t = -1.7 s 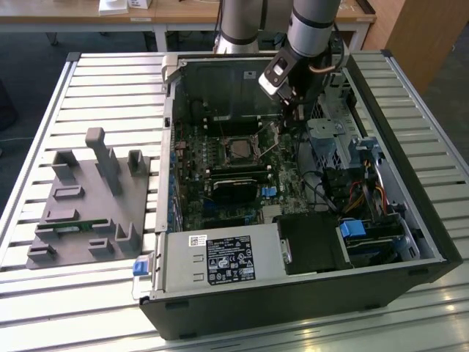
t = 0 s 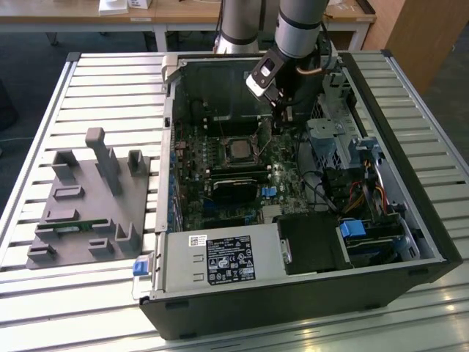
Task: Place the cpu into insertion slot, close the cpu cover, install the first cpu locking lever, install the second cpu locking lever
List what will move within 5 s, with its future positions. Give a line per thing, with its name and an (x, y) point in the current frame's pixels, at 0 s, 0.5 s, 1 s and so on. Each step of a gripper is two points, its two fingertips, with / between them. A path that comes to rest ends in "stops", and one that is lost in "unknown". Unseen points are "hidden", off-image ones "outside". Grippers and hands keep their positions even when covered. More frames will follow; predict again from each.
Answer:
metal cpu socket cover: (262, 138) (260, 138) (258, 138) (256, 138) (254, 139) (252, 139) (249, 140) (247, 141) (246, 143) (245, 144) (243, 146)
gripper: (287, 160)/(287, 160) (281, 161)/(281, 160) (275, 161)/(275, 161) (270, 161)/(270, 161) (268, 162)/(267, 162) (265, 165)/(265, 165) (259, 166)/(259, 166) (254, 167)/(254, 167) (253, 169)/(253, 169) (250, 170)/(250, 170) (245, 171)/(245, 170)

